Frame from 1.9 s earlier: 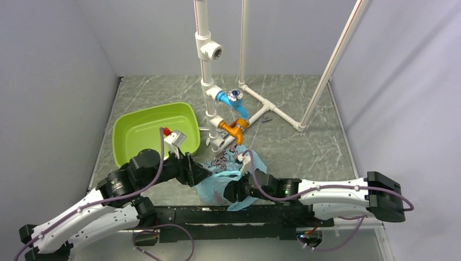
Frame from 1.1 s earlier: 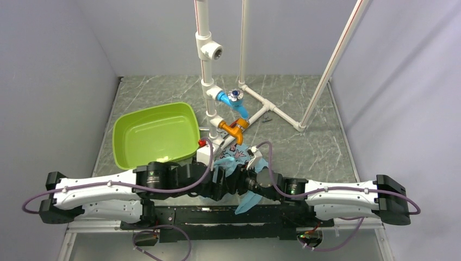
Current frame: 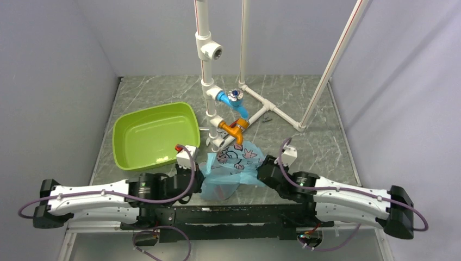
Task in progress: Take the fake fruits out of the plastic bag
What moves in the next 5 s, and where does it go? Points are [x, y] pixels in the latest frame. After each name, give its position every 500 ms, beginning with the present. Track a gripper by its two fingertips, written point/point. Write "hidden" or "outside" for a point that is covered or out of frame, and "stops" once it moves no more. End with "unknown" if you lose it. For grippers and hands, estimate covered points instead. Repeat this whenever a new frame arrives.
light blue plastic bag: [232, 171] [232, 161] [235, 167] [235, 178] [232, 177] [234, 177] [232, 181] [231, 182] [229, 182] [225, 179] [222, 179]
robot's left gripper: [205, 174]/[205, 174] [223, 153]/[223, 153] [220, 175]/[220, 175] [218, 189]/[224, 195] [243, 174]/[247, 183] [225, 188]/[228, 191] [223, 185]/[231, 190] [232, 181]/[238, 184] [229, 180]/[237, 185] [212, 165]/[226, 170] [211, 176]/[222, 182]
robot's right gripper: [259, 168]/[269, 170] [251, 155]/[262, 152] [230, 167]/[238, 162] [224, 193]/[231, 186] [219, 188]/[227, 183] [231, 182]/[239, 178] [234, 193]/[238, 191] [236, 190]/[238, 189] [240, 188]/[240, 188] [239, 191]/[241, 190] [229, 189]/[235, 186]

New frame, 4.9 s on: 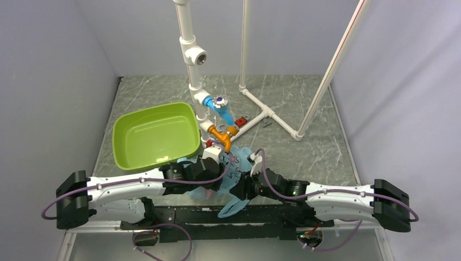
light blue plastic bag: [221, 179] [225, 179] [225, 180] [223, 181] [220, 180] [221, 182] [221, 185] [220, 188] [220, 187] [228, 175] [233, 173]
red fake pear: [209, 193] hidden hidden hidden hidden hidden hidden hidden hidden hidden [229, 179]
robot's left gripper: [210, 175]/[222, 180] [227, 187]/[236, 198] [224, 185]/[231, 193] [210, 182]/[222, 189] [201, 182]/[216, 186] [193, 192]/[210, 196] [195, 185]/[212, 186] [192, 190]/[210, 194] [195, 200]/[199, 202] [217, 192]/[217, 192] [229, 192]/[229, 192]
robot's right gripper: [230, 190]/[235, 187] [228, 186]/[241, 180] [226, 187]/[236, 179] [224, 192]/[231, 185] [218, 187]/[225, 184] [212, 194]/[222, 184] [209, 207]/[210, 206] [213, 196]/[217, 192] [219, 187]/[231, 182] [246, 169]/[259, 171] [250, 168]/[271, 171]

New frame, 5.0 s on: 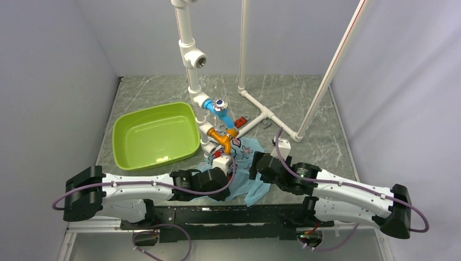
light blue plastic bag: [233, 173] [232, 172] [229, 172] [226, 176] [222, 178] [218, 181] [219, 183] [228, 185] stops
red fake pear: [229, 179] [227, 181] [224, 182] hidden hidden hidden [215, 202] stops
robot's left gripper: [229, 193]/[229, 193] [230, 195]/[230, 195] [224, 202]/[225, 202] [227, 183]/[237, 189] [229, 177]/[239, 183] [219, 182]/[231, 187] [207, 180]/[217, 189] [174, 168]/[196, 173] [175, 174]/[192, 175] [165, 163]/[187, 165] [189, 171]/[190, 171]
robot's right gripper: [251, 170]/[272, 172] [258, 188]/[268, 187] [258, 164]/[259, 164] [250, 172]/[250, 172] [250, 168]/[250, 168] [249, 172]/[249, 171] [249, 177]/[250, 177] [256, 182]/[256, 182] [257, 183]/[257, 182] [259, 183]/[259, 183] [262, 182]/[262, 182]

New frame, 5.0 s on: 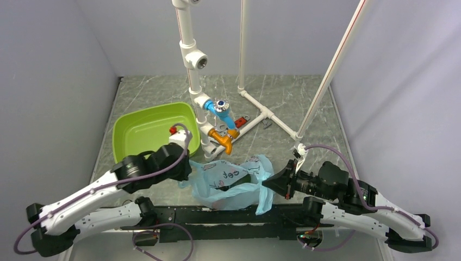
red fake pear: [218, 203] [212, 196] [211, 198] [211, 198] [212, 198] hidden [212, 191] [210, 189] [212, 190] [213, 192] [206, 193]
dark fake grape bunch with leaf: [233, 185] [224, 177] [223, 181] [221, 179] [219, 181] [220, 185] hidden hidden hidden hidden hidden
robot's left gripper: [191, 169]/[191, 169] [201, 156]/[201, 156] [202, 163]/[202, 163] [203, 163]/[203, 163] [206, 164]/[206, 164] [208, 168]/[208, 168] [209, 171]/[209, 171] [206, 175]/[206, 175] [196, 187]/[196, 187] [198, 182]/[198, 182] [202, 180]/[202, 180]
robot's right gripper: [262, 182]/[263, 181] [268, 167]/[276, 160] [248, 163]/[254, 155] [218, 184]/[222, 181] [211, 177]/[218, 174] [214, 196]/[226, 185] [206, 201]/[221, 186] [205, 197]/[217, 187] [217, 187]/[226, 181] [204, 199]/[218, 182] [189, 197]/[203, 179]

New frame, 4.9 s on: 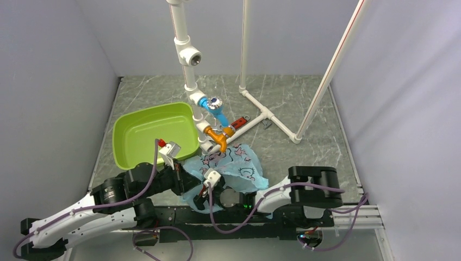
light blue plastic bag: [224, 180] [221, 181] [220, 180] [220, 182] [220, 182] [214, 182] [212, 183] [212, 187] [212, 186] [212, 184] [212, 181]
red fake pear: [206, 193] hidden [208, 190] [217, 190] [208, 186] [175, 162] hidden hidden hidden hidden [176, 151]
robot's left gripper: [202, 180]/[202, 180] [195, 182]/[195, 182] [189, 184]/[189, 184] [183, 186]/[183, 186] [179, 186]/[179, 186] [172, 188]/[172, 188] [168, 188]/[168, 188] [169, 189]/[169, 189] [169, 189]/[169, 189] [170, 187]/[170, 187] [174, 180]/[174, 180]
robot's right gripper: [189, 197]/[203, 178] [188, 194]/[197, 183] [201, 191]/[210, 181] [211, 195]/[219, 183] [205, 193]/[211, 179] [165, 166]/[177, 152] [151, 141]/[164, 130] [157, 132]/[169, 122] [161, 141]/[177, 127] [184, 179]/[195, 162] [217, 198]/[219, 193]

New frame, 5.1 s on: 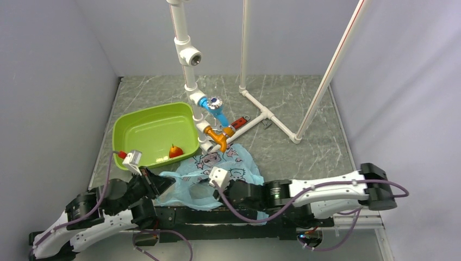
light blue plastic bag: [212, 180] [216, 181] [216, 181] [217, 180] [219, 179] [220, 181] [221, 180] [223, 181] [223, 183] [220, 187] [218, 189]
dark fake grape bunch with leaf: hidden hidden hidden hidden hidden [219, 190] [216, 188] [216, 180] [217, 180] [194, 164] [178, 146]
robot's left gripper: [175, 179]/[175, 179] [184, 181]/[184, 181] [183, 186]/[183, 186] [179, 186]/[179, 186] [183, 184]/[183, 184] [183, 178]/[183, 178] [181, 180]/[181, 180] [186, 186]/[186, 186] [181, 185]/[181, 185] [177, 187]/[177, 187] [174, 186]/[174, 186]
robot's right gripper: [215, 197]/[217, 192] [201, 187]/[209, 179] [191, 192]/[203, 175] [198, 182]/[199, 181] [207, 184]/[208, 184] [217, 190]/[217, 190] [221, 191]/[221, 191] [215, 183]/[215, 182] [231, 187]/[231, 186] [201, 170]/[201, 169] [169, 148]/[170, 148]

